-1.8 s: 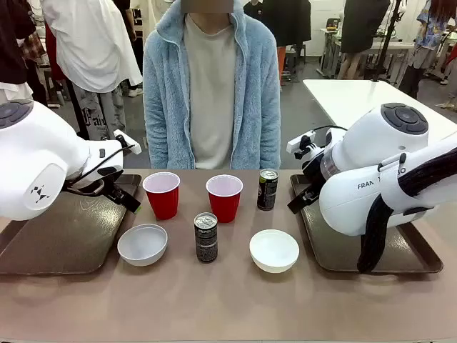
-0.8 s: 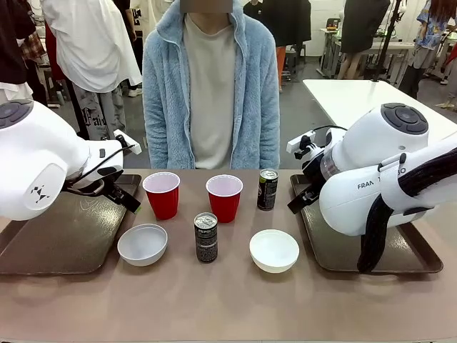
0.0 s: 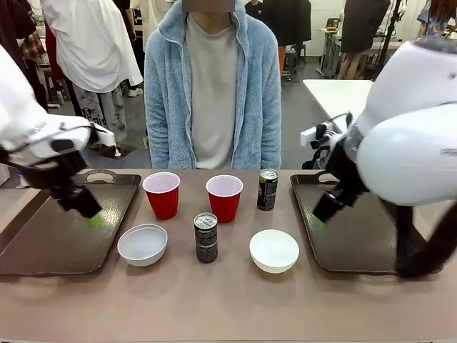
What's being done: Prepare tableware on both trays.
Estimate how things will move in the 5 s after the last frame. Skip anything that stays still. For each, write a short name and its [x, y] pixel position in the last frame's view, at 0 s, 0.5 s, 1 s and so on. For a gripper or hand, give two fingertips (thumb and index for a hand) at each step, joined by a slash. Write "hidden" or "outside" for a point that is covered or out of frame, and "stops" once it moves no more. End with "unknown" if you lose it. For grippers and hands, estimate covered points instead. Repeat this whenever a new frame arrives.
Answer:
red plastic cup: [224, 198] [224, 198] [224, 198] [224, 198] [224, 198] [224, 198] [224, 198] [224, 198] [216, 132] [214, 79] [251, 88]
hand on the right: outside outside outside outside outside [254, 159]/[256, 166] [231, 175]/[251, 190] [214, 189]/[239, 204] [212, 133]/[215, 151] [226, 85]/[204, 97] [256, 86]/[255, 97]
robot's left gripper: [106, 227]/[82, 210] [73, 227]/[48, 211] [84, 191]/[72, 201] [43, 163]/[44, 196] [2, 166]/[4, 201] outside outside [9, 170]/[7, 203] [102, 180]/[74, 196] [130, 218]/[93, 220] [138, 223]/[102, 221]
robot's right gripper: [346, 204]/[319, 223] [382, 227]/[352, 249] [379, 228]/[355, 225] [427, 226]/[415, 197] outside/[453, 199] outside stops

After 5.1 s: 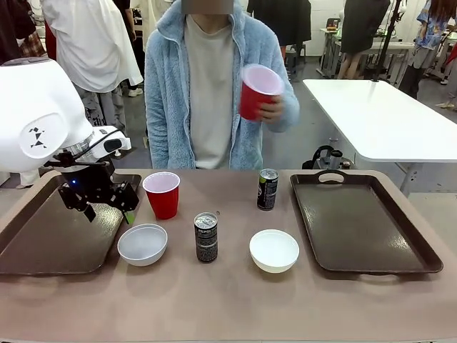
red plastic cup: [261, 92] [337, 152] [367, 178] stops
red plastic cup: [162, 195] [162, 195] [162, 195] [162, 195] [162, 195] [162, 195] [162, 195] [162, 195] [161, 195] [146, 192] [84, 182]
pale grey bowl: [143, 245] [143, 245] [143, 245] [142, 245] [145, 241] [143, 238] [133, 222] [87, 182] [59, 170] [59, 177] [60, 214]
hand on the left: outside outside outside outside outside outside outside [170, 154]/[162, 160] [173, 181]/[147, 194] [160, 185]/[131, 199] [105, 177]/[71, 177]
hand on the right: [262, 89]/[268, 100] [325, 150]/[345, 151] [336, 161]/[353, 162] outside outside outside outside outside outside outside outside
robot's left gripper: [137, 223]/[102, 221] [147, 223]/[115, 220] [153, 229]/[127, 223] [148, 235]/[129, 230] [140, 235]/[135, 234] [134, 234]/[134, 234] [122, 218]/[121, 218] [78, 182]/[76, 182] [36, 168]/[35, 168] [42, 169]/[41, 169] [54, 211]/[53, 211]

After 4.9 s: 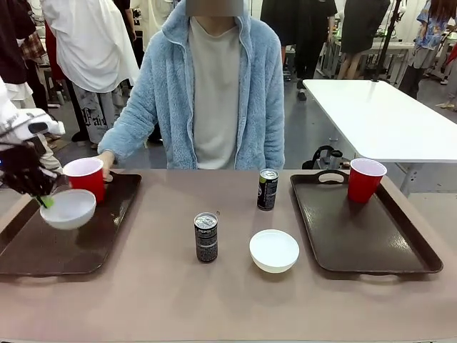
pale grey bowl: [68, 209] [28, 233] [27, 234] [59, 225] [68, 230] stops
hand on the left: [106, 177]/[73, 179] [102, 174]/[64, 171] [120, 171]/[94, 171] outside outside outside outside outside outside outside outside
robot's left gripper: [55, 201]/[54, 201] outside [12, 224]/[11, 224] [57, 216]/[56, 216] [62, 224]/[49, 222] [55, 213]/[32, 210] [49, 194]/[17, 189] [50, 196]/[19, 191] [42, 183]/[32, 196] [1, 180]/outside [5, 179]/[2, 203]
robot's right gripper: outside outside outside outside outside outside outside outside outside outside outside/[451, 193]

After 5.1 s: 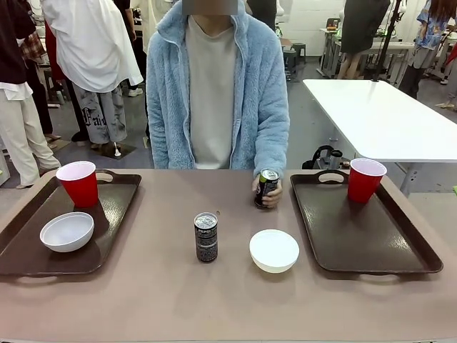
black and green soda can: [266, 189] [226, 116] [208, 79] [209, 91] [271, 157] [317, 185] [344, 202] stops
hand on the right: [253, 189]/[268, 194] [230, 115]/[219, 121] [221, 76]/[198, 86] [218, 91]/[196, 96] [257, 151]/[270, 155] [300, 183]/[327, 186] [308, 175]/[323, 177] outside outside outside outside
robot's right gripper: outside/[455, 194] outside/[431, 173] [428, 199]/[386, 200] [412, 200]/[372, 203] [369, 177]/[331, 179] [402, 208]/[366, 221] [405, 207]/[370, 221] [333, 175]/[294, 179] [296, 197]/[258, 199] [296, 193]/[257, 194] [295, 218]/[258, 226]

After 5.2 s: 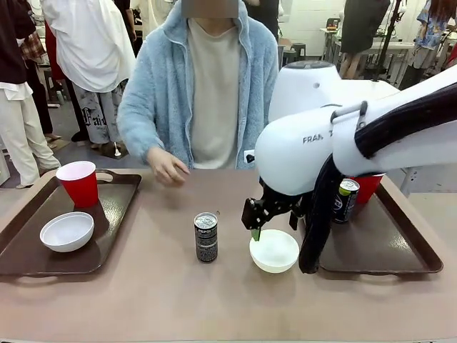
black Pepsi can: [206, 237] [206, 237] [200, 184] [185, 114] [161, 134] [120, 173] [111, 181] stops
white bowl: [274, 251] [274, 251] [274, 251] [274, 251] [274, 251] [274, 251] [274, 251] [273, 252] [269, 255] [296, 263] [319, 261]
hand on the left: [189, 173]/[183, 182] [209, 215]/[196, 232] [203, 173]/[197, 191] [183, 111]/[190, 126] [163, 131]/[163, 144] [130, 171]/[110, 173] [135, 152]/[126, 154] outside outside outside outside
robot's right gripper: [292, 228]/[257, 237] [309, 233]/[280, 252] [312, 223]/[287, 243] [311, 225]/[286, 246] [300, 227]/[275, 246] [289, 234]/[265, 250] [298, 233]/[274, 249] [285, 245]/[280, 248] [283, 244]/[281, 246] [300, 248]/[299, 249] [335, 249]/[334, 249]

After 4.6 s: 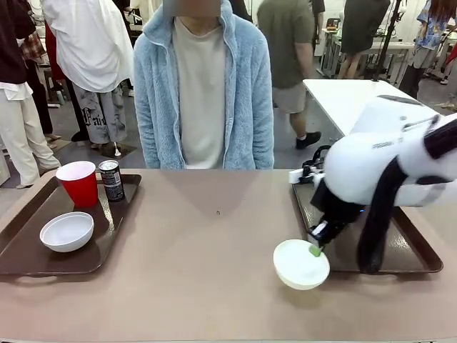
white bowl: [301, 264] [324, 260] [352, 256] [371, 256] [375, 250] [376, 248] [372, 239] [373, 242] stops
robot's right gripper: [312, 252]/[311, 253] [337, 249]/[336, 250] [361, 252]/[360, 253] [391, 251]/[389, 251] [390, 249]/[389, 249] [402, 245]/[401, 245] [391, 237]/[390, 237] [396, 238]/[385, 237] [433, 229]/[403, 227] outside/[452, 214] outside/[448, 217]

